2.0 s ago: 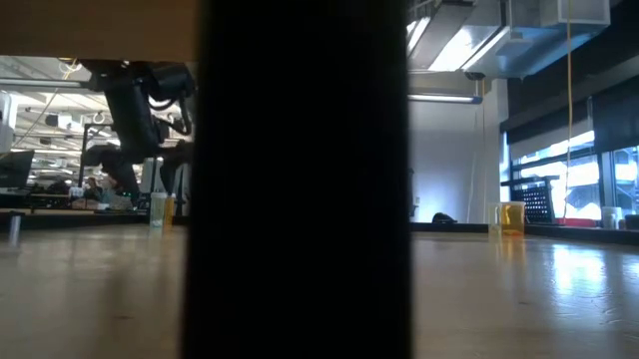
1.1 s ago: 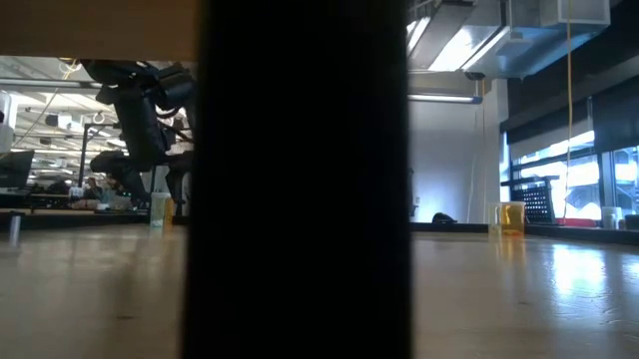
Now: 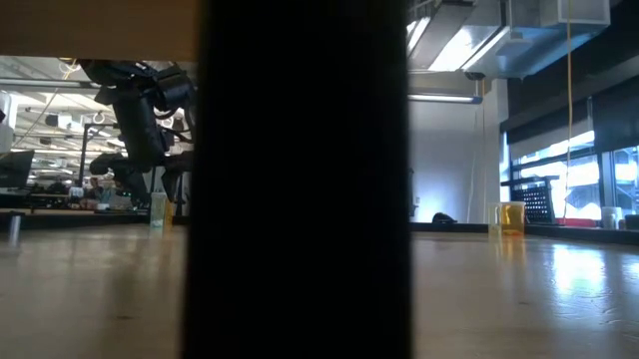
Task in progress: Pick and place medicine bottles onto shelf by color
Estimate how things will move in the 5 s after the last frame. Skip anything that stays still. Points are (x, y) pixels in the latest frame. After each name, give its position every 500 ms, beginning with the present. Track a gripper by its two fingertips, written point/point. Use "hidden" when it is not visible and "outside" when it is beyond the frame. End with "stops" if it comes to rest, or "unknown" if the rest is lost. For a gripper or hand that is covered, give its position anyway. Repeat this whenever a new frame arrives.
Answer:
clear bottle with green pills: (158, 209) (158, 209) (158, 209) (159, 209) (164, 204) (173, 183) (184, 125) hidden hidden hidden hidden
left gripper: (147, 205)/(172, 203) (149, 204)/(169, 203) (151, 203)/(168, 202) (153, 204)/(168, 203) (157, 198)/(172, 197) (166, 175)/(181, 174) (176, 117)/(189, 115) outside outside outside outside

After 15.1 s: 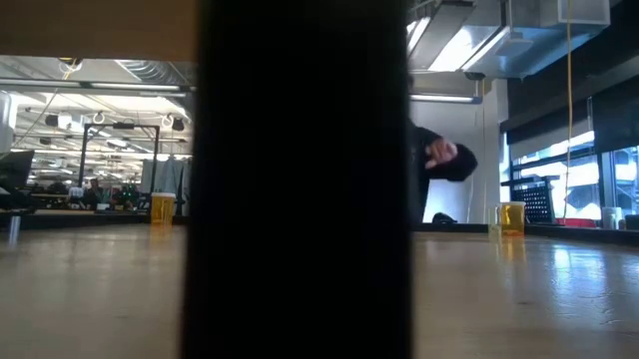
right gripper: outside outside outside outside outside outside (393, 59)/(407, 66) (425, 103)/(439, 109) (452, 155)/(466, 156) (469, 187)/(485, 184) (476, 192)/(493, 188)

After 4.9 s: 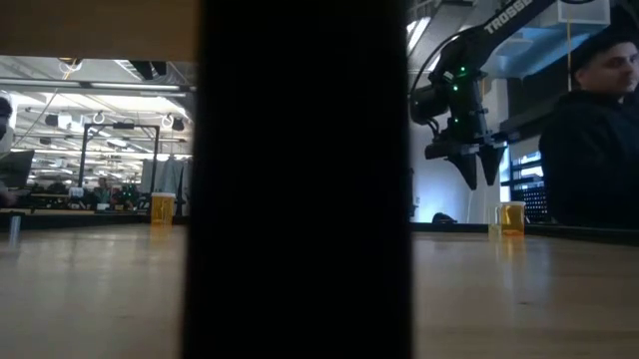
clear bottle with yellow pills: (494, 218) (494, 218) (481, 223) (471, 227) stops
right gripper: (473, 189)/(490, 185) (486, 204)/(503, 199) (486, 208)/(503, 203) (484, 212)/(501, 207) (476, 217)/(492, 212) (468, 222)/(483, 217) (466, 225)/(479, 220) (466, 226)/(479, 221) stops

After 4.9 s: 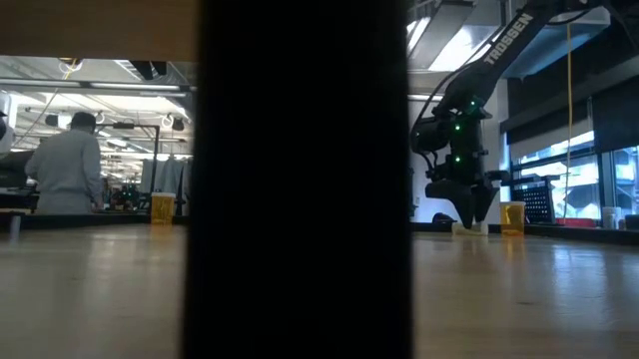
clear bottle with yellow pills: (469, 228) (470, 228) (471, 228) (471, 228) (472, 228) (473, 227) (464, 205) (455, 184) hidden hidden hidden
right gripper: (468, 229)/(479, 222) (469, 230)/(480, 222) (470, 231)/(480, 222) (471, 231)/(480, 223) (474, 231)/(480, 224) (475, 229)/(481, 222) (468, 207)/(475, 199) (448, 175)/(457, 167) (401, 134)/(411, 129) outside outside

